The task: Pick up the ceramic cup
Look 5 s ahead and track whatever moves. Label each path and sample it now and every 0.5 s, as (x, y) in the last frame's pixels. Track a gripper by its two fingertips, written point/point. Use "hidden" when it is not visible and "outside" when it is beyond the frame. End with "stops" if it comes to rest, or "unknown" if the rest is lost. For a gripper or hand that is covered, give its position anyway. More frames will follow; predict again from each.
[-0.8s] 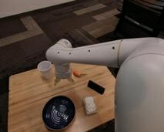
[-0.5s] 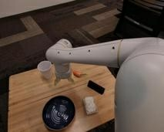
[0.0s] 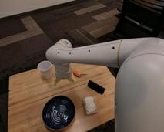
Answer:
robot's right gripper: (57, 87)/(73, 85) (57, 87)/(73, 85) (57, 87)/(73, 85) (57, 87)/(73, 85) (57, 87)/(73, 85) (57, 87)/(73, 85) (57, 87)/(73, 85) (57, 87)/(73, 85) (59, 88)/(75, 86) (54, 83)/(69, 79) (40, 74)/(53, 65)

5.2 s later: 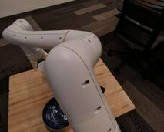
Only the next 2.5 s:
robot's right gripper: (38, 72)/(51, 64) (38, 73)/(51, 64) (34, 72)/(47, 63) (31, 76)/(44, 68) (35, 78)/(44, 72) (41, 72)/(41, 71)

